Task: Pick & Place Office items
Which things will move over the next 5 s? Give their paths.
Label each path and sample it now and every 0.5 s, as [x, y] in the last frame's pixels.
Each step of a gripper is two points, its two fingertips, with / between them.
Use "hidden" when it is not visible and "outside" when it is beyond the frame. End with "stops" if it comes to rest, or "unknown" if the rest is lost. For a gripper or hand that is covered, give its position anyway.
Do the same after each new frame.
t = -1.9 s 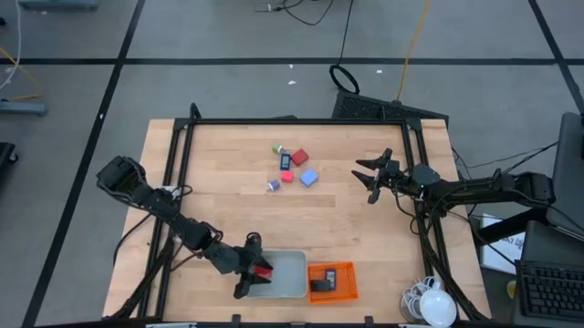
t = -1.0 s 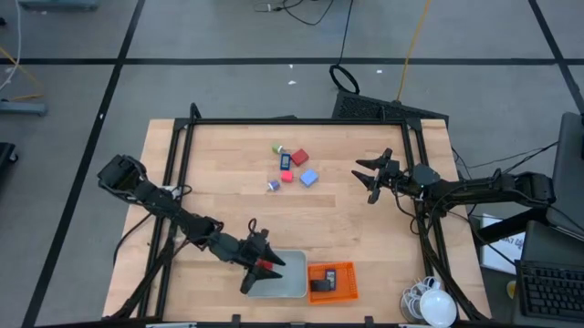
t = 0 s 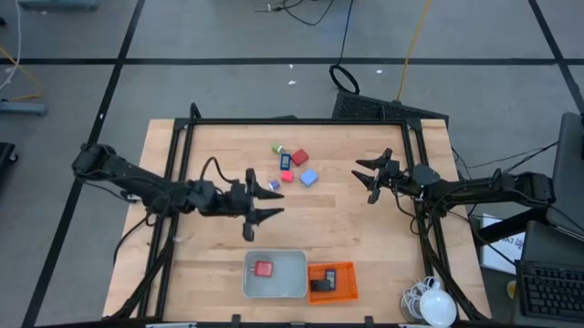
robot's left gripper: [284, 197]/[284, 209] [280, 164]/[283, 172] [272, 157]/[276, 162] [270, 168]/[278, 176] [268, 176]/[277, 186] [267, 180]/[276, 188] [264, 187]/[273, 195] [267, 194]/[273, 205] [258, 180]/[265, 191] [251, 183]/[263, 189] [256, 182]/[268, 186]

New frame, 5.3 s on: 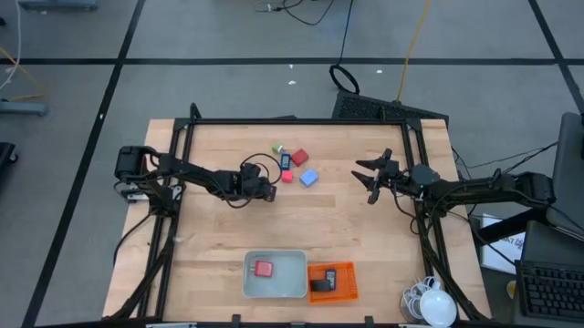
purple charger plug: hidden hidden hidden hidden hidden [269, 207] [270, 217] [271, 219] hidden hidden hidden
robot's left gripper: [256, 182]/[268, 186] [257, 183]/[265, 186] [257, 184]/[264, 188] [257, 184]/[264, 189] [262, 185]/[267, 190] [272, 198]/[274, 201] [274, 205]/[277, 210] [271, 213]/[276, 229] [260, 189]/[268, 203] [259, 190]/[269, 203] [259, 193]/[267, 201]

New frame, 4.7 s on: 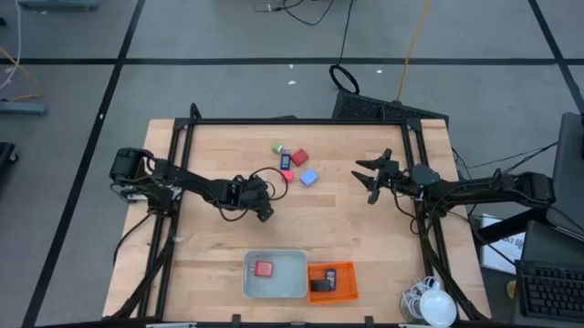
purple charger plug: hidden hidden hidden hidden [265, 251] [263, 265] [260, 280] [265, 283] [272, 284] stops
robot's left gripper: [259, 190]/[269, 202] [261, 196]/[265, 200] [263, 196]/[267, 201] [267, 206]/[270, 213] [270, 249]/[269, 258] [265, 269]/[263, 278] [266, 280]/[263, 289] [267, 278]/[263, 291] [272, 277]/[268, 287] [277, 259]/[274, 270] [285, 231]/[283, 242]

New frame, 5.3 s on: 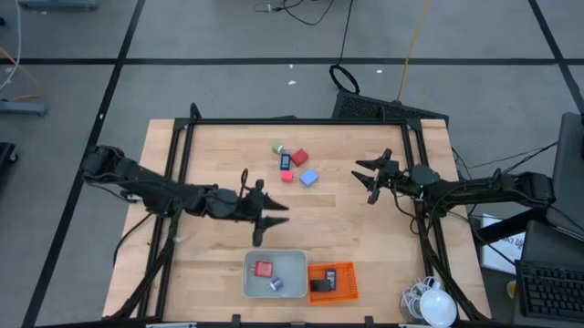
robot's left gripper: [289, 209]/[290, 219] [291, 186]/[293, 195] [289, 167]/[292, 175] [279, 134]/[283, 140] [272, 120]/[277, 125] [277, 139]/[281, 150] [279, 140]/[282, 154] [279, 145]/[283, 158] [267, 145]/[273, 158] [269, 151]/[274, 163] [268, 151]/[273, 164]

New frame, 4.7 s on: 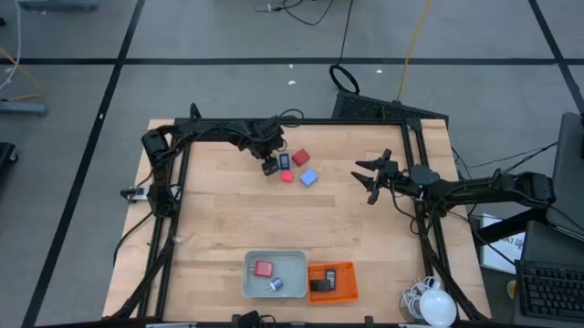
green charger plug: hidden hidden hidden hidden hidden hidden [281, 179] [270, 242] [265, 278] [263, 287] [263, 288]
robot's left gripper: [268, 152]/[274, 164] [268, 152]/[273, 163] [269, 154]/[272, 161] [271, 153]/[275, 159] [271, 154]/[274, 160] [274, 152]/[277, 158] [282, 176]/[283, 184] [272, 241]/[272, 251] [264, 276]/[262, 285] [264, 284]/[262, 293] [264, 284]/[262, 294]

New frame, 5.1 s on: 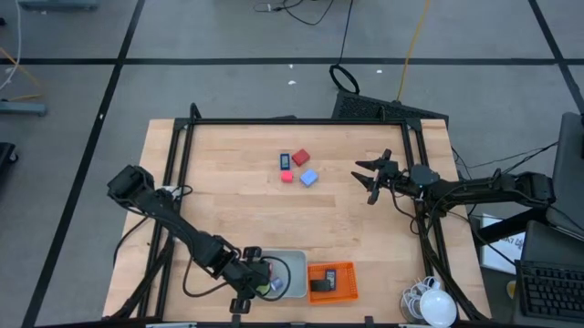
robot's left gripper: [264, 284]/[262, 294] [264, 283]/[262, 295] [265, 279]/[263, 291] [280, 251]/[279, 261] [283, 214]/[282, 222] [252, 172]/[253, 180] [241, 168]/[243, 174] stops
robot's right gripper: [352, 172]/[355, 163] [352, 172]/[355, 163] [352, 172]/[355, 163] [352, 172]/[355, 163] [352, 172]/[355, 163] [352, 171]/[355, 163] [354, 167]/[357, 161] [329, 163]/[338, 150] [303, 174]/[307, 160] [300, 176]/[303, 162] [306, 190]/[308, 177]

